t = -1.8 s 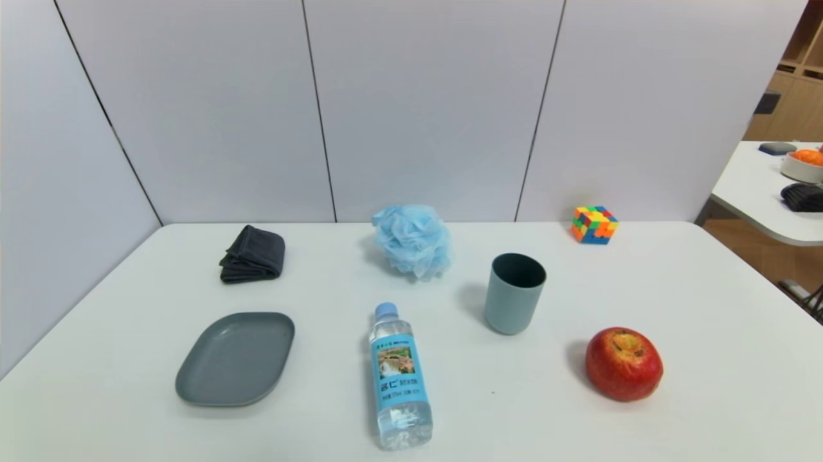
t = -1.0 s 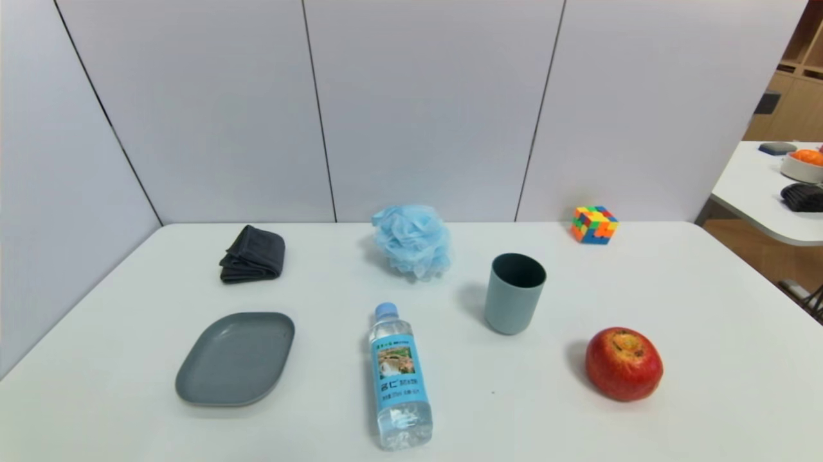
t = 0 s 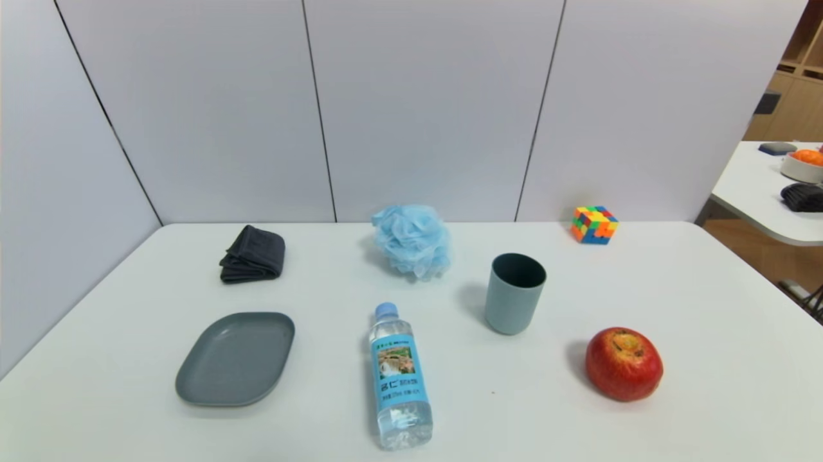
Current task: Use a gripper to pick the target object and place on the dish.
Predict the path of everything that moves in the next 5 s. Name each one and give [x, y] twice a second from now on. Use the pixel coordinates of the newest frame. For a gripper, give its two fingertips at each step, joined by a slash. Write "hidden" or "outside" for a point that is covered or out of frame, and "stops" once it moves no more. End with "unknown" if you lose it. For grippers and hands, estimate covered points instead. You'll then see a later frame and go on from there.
robot's left gripper: outside [12, 408]/[99, 452] [147, 332]/[207, 388] [288, 266]/[337, 317] [396, 240]/[448, 286] [457, 255]/[513, 302] [469, 267]/[523, 311] [477, 264]/[530, 305] [489, 262]/[544, 301] [497, 261]/[552, 298] [500, 261]/[554, 297]

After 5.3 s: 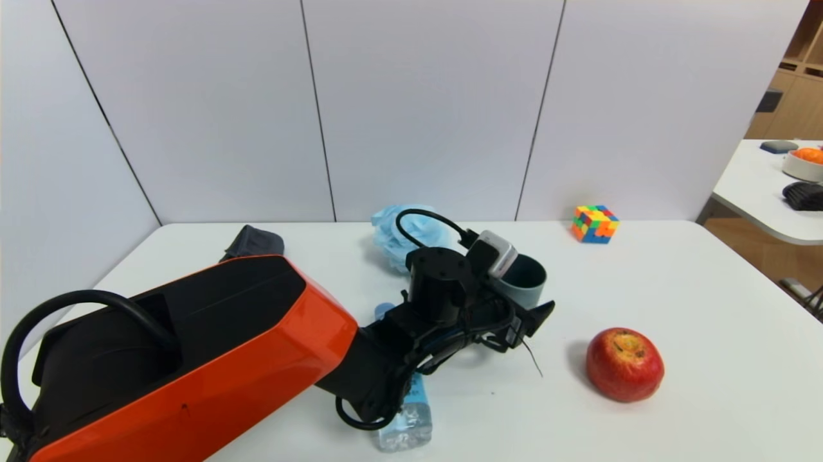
gray-blue plastic cup: [514, 294] [518, 294] [494, 276] [402, 253] [299, 247] [237, 289] [224, 319] [233, 329] stops
robot's left gripper: [503, 263]/[550, 294] [508, 267]/[544, 291] [490, 249]/[528, 273] [394, 217]/[428, 235] [289, 219]/[323, 232] [222, 262]/[261, 276] [217, 293]/[255, 306] [229, 300]/[265, 312] [233, 300]/[269, 310] stops

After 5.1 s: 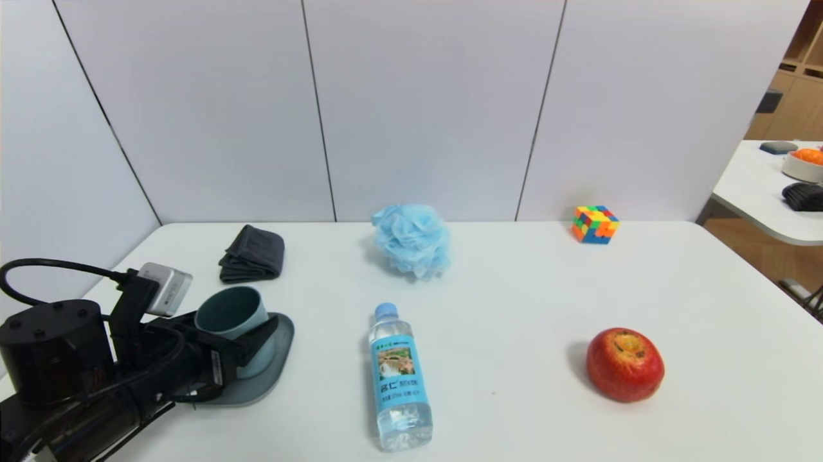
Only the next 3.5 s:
robot's left gripper: [227, 299]/[273, 312] [202, 304]/[256, 322] [147, 309]/[209, 334] [35, 305]/[112, 331] outside/[40, 392] outside outside outside

